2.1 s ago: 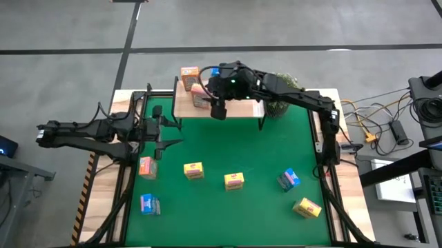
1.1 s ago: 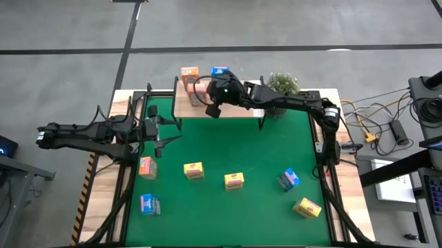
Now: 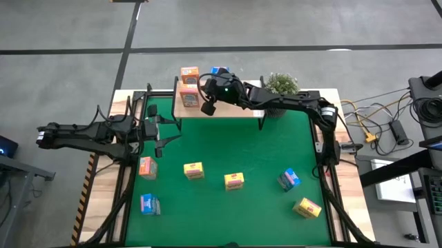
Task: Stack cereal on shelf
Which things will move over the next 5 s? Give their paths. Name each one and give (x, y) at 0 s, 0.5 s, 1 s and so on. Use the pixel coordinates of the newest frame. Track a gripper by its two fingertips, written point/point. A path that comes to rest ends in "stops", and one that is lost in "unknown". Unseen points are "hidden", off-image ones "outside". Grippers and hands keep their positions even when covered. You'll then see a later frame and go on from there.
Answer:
robot's left gripper: (181, 123)/(182, 134) (181, 123)/(182, 134) (181, 123)/(182, 135) (181, 123)/(182, 135) (181, 123)/(182, 135) (184, 125)/(185, 137) (190, 140)/(189, 150) (191, 161)/(190, 171) (190, 161)/(192, 176) stops
robot's right gripper: (201, 87)/(201, 87) (196, 104)/(197, 104) (194, 98)/(194, 98) (194, 97)/(194, 96) (196, 100)/(196, 100) (213, 123)/(213, 123) (230, 132)/(230, 132) (239, 131)/(239, 131) (239, 138)/(239, 138) stops

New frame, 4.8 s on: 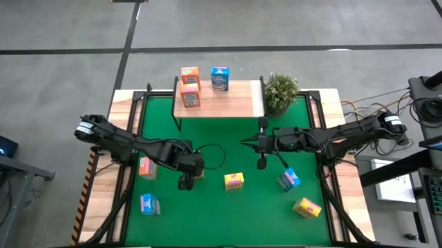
yellow cereal box: (194, 171) (194, 171) (195, 171) (200, 170) (216, 144) (233, 110) (237, 95) (234, 94) (231, 100) stops
robot's left gripper: (193, 161)/(194, 175) (193, 163)/(193, 175) (193, 164)/(193, 173) (198, 164)/(198, 172) (212, 148)/(210, 156) (227, 107)/(228, 115) (227, 88)/(230, 95) (228, 89)/(231, 96) (230, 91)/(233, 100) (230, 87)/(233, 97) (227, 89)/(228, 100)
robot's right gripper: (239, 142)/(239, 142) (239, 142)/(239, 142) (240, 142)/(240, 142) (244, 144)/(244, 143) (249, 149)/(249, 149) (256, 151)/(256, 151) (258, 150)/(258, 150) (258, 151)/(258, 150) (258, 151)/(258, 151) (258, 151)/(258, 151) (258, 146)/(258, 146)

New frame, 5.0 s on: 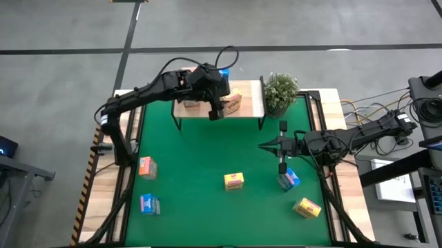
yellow cereal box: (231, 101) (231, 101) (231, 101) (231, 101) (231, 101) (231, 101) (231, 103) (231, 104) (236, 91) (241, 82) (242, 80)
robot's left gripper: (227, 89)/(228, 100) (211, 96)/(214, 107) (195, 100)/(199, 110) stops
robot's right gripper: (258, 146)/(258, 146) (257, 129)/(257, 129) (254, 109)/(254, 109) (237, 97)/(237, 96) (233, 92)/(233, 91) (233, 99)/(233, 88) (233, 105)/(232, 91) (232, 102)/(231, 94) (237, 91)/(237, 83) (244, 77)/(245, 70) (243, 78)/(243, 72)

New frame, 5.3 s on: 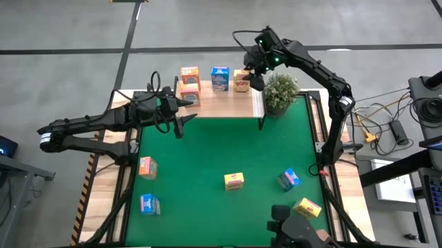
robot's left gripper: (193, 103)/(197, 113) (193, 103)/(197, 113) (193, 103)/(197, 113) (193, 103)/(197, 113) (192, 102)/(196, 112) (188, 103)/(191, 113) (194, 133)/(195, 144) (201, 151)/(202, 162) (205, 156)/(206, 168) stops
robot's right gripper: (243, 78)/(243, 72) (244, 77)/(244, 70) (244, 78)/(244, 70) (243, 78)/(244, 70) (244, 77)/(246, 67) (244, 99)/(244, 91) (244, 141)/(243, 135) (240, 173)/(239, 166) (235, 182)/(234, 172) (232, 187)/(231, 172) (231, 185)/(231, 174)

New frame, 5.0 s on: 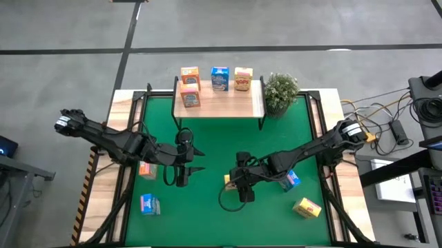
yellow cereal box: (234, 181) (234, 181) (234, 165) (233, 138) (237, 119) (241, 100) (243, 93) stops
robot's left gripper: (206, 156)/(205, 168) (206, 156)/(205, 168) (206, 156)/(206, 168) (206, 156)/(206, 167) (206, 155)/(206, 167) (207, 152)/(206, 164) (207, 150)/(207, 162) (207, 150)/(207, 162) (207, 150)/(207, 162) (208, 146)/(208, 158) (187, 138)/(192, 147)
robot's right gripper: (231, 185)/(231, 174) (231, 184)/(231, 176) (232, 175)/(232, 166) (233, 139)/(232, 131) (239, 105)/(238, 97) (245, 89)/(245, 81) (242, 91)/(242, 84) (242, 92)/(242, 83) (242, 92)/(243, 82) (241, 93)/(242, 83) (239, 129)/(237, 118)

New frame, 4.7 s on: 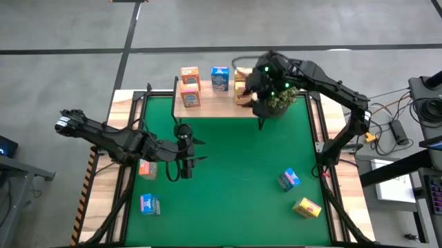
robot's left gripper: (206, 144)/(208, 155) (171, 143)/(177, 151) (153, 159)/(162, 164) (140, 163)/(151, 167) (141, 165)/(152, 169) (141, 164)/(152, 169) (141, 165)/(153, 170) (141, 165)/(152, 170) (144, 166)/(152, 170) (167, 148)/(172, 155) (154, 160)/(164, 165)
robot's right gripper: (242, 106)/(242, 96) (238, 138)/(236, 127) (237, 154)/(234, 143) (237, 158)/(234, 148) (238, 164)/(234, 154) (238, 165)/(234, 154) stops

